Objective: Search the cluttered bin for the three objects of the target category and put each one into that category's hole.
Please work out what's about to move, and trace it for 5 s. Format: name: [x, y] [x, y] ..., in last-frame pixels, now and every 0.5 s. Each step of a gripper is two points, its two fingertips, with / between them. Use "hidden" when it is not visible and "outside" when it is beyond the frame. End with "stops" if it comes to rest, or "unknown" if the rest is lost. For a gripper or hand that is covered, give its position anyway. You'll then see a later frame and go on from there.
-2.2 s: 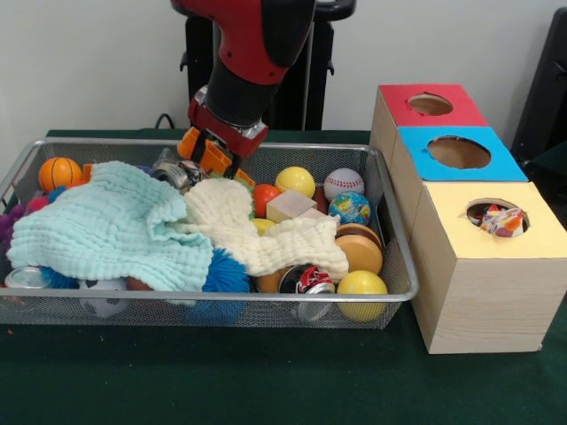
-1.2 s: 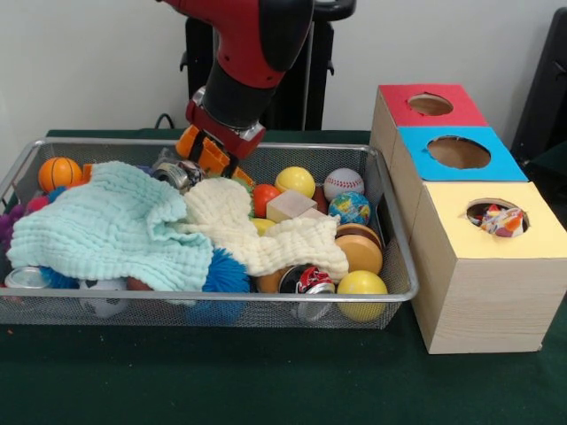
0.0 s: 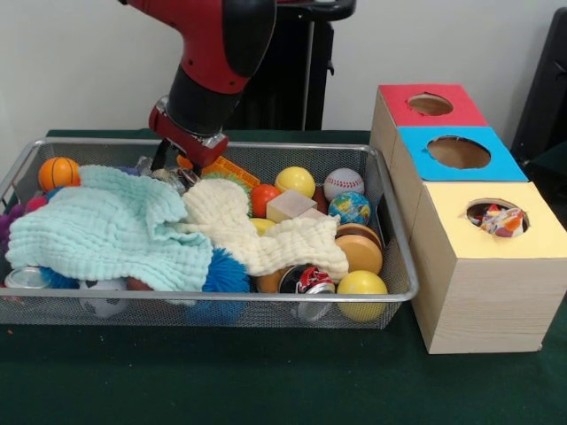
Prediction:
crushed clear plastic bottle with blue label: [166, 174] [167, 174] [168, 171] [168, 169] [167, 172] [165, 179] [164, 179] [166, 167] [172, 148] [176, 148] [208, 155]
long orange toy brick: [219, 172] [220, 170] [229, 171] [234, 173] [235, 174] [234, 176] [233, 175] [232, 176] [230, 181] stops
gripper: [176, 190]/[154, 174] [179, 186]/[156, 169] [191, 171]/[170, 154] [192, 181]/[170, 163] [189, 182]/[168, 165] [170, 176]/[170, 176] [167, 176]/[167, 176] [171, 163]/[171, 163] [179, 137]/[179, 137] [180, 136]/[180, 136] [203, 145]/[203, 145]

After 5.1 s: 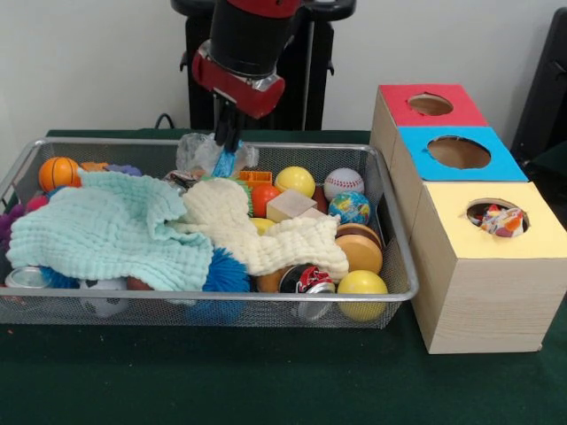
crushed clear plastic bottle with blue label: [214, 156] [254, 157] [313, 160] [385, 137] [406, 122] [321, 178] [281, 173] [276, 170] stops
gripper: [220, 145]/[220, 145] [259, 144]/[259, 144] [324, 146]/[324, 146] [412, 131]/[412, 131] [413, 121]/[413, 121] [391, 111]/[391, 111] [354, 75]/[354, 75] [298, 84]/[298, 84] [271, 119]/[243, 101] [276, 128]/[249, 110] [268, 149]/[241, 131]

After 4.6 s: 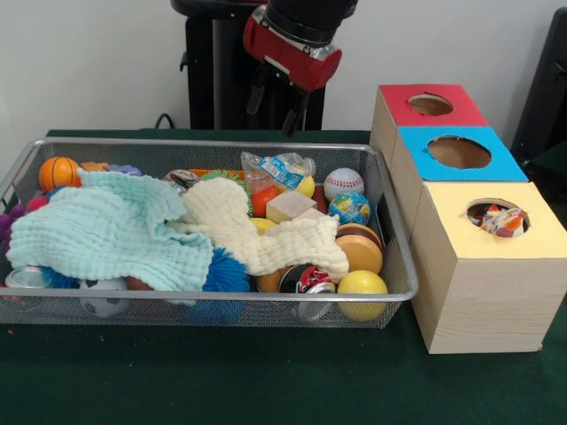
crushed clear plastic bottle with blue label: [276, 171] [276, 171] [276, 171] [276, 171] [276, 171] [273, 167] [275, 162] [281, 157] stops
gripper: [275, 129]/[248, 111] [267, 155]/[240, 137] [274, 175]/[248, 158] [279, 174]/[253, 157] [279, 168]/[255, 151] [272, 183]/[251, 167] [273, 181]/[253, 166] [295, 169]/[273, 154] [297, 167]/[275, 153] [284, 161]/[263, 146] [275, 142]/[254, 126]

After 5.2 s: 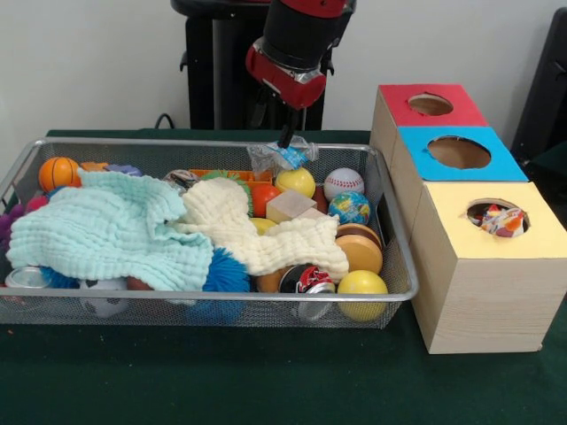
crushed clear plastic bottle with blue label: [281, 156] [281, 156] [280, 158] [279, 162] [281, 162] [279, 164] [276, 165] [289, 164] [299, 150] [302, 135] [305, 124]
gripper: [274, 141]/[253, 125] [272, 140]/[252, 124] [272, 147]/[252, 131] [270, 159]/[250, 144] [273, 159]/[253, 144] [270, 162]/[251, 147] [267, 164]/[252, 152] [273, 160]/[273, 160] [283, 146]/[283, 146] [290, 127]/[290, 127] [290, 119]/[290, 119]

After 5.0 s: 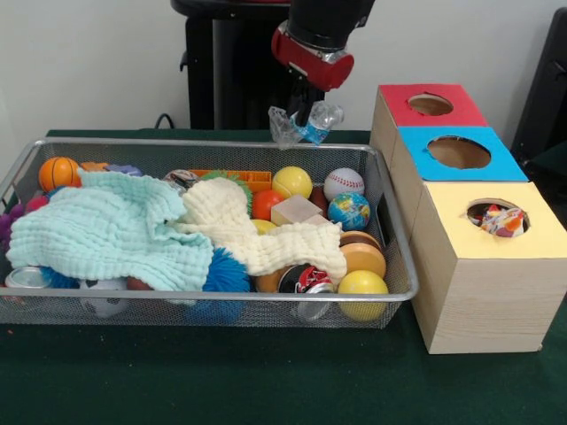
crushed clear plastic bottle with blue label: [305, 124] [320, 126] [351, 119] [397, 111] [431, 117] [449, 129] [461, 138] [471, 145] [480, 146] stops
gripper: [291, 118]/[291, 118] [307, 118]/[307, 118] [342, 108]/[342, 108] [391, 99]/[391, 99] [426, 112]/[426, 112] [439, 123]/[439, 123] [452, 129]/[452, 129] [465, 135]/[465, 135] [471, 137]/[471, 137] [469, 137]/[469, 137] [467, 137]/[467, 137]

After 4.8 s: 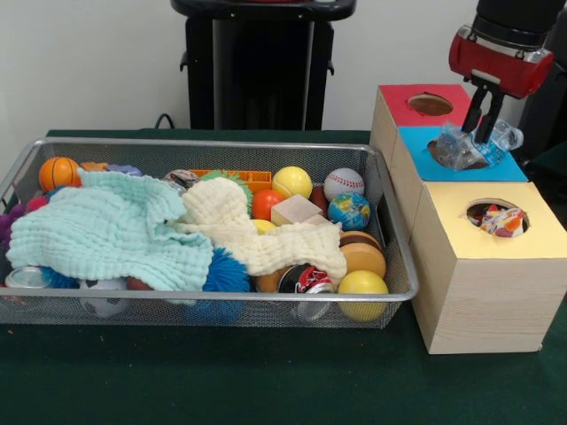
crushed clear plastic bottle with blue label: [478, 145] [477, 146] [465, 143] [464, 142] [463, 140] [463, 141] [463, 141] [464, 142] [466, 144] [468, 150] [466, 158]
gripper: [467, 137]/[467, 137] [467, 138]/[466, 137] [479, 146]/[449, 132] [474, 142]/[444, 128] [472, 115]/[444, 100] [460, 103]/[460, 103] [461, 103]/[461, 103] [456, 124]/[456, 124] [445, 144]/[445, 144] [444, 153]/[444, 153] [434, 167]/[434, 167]

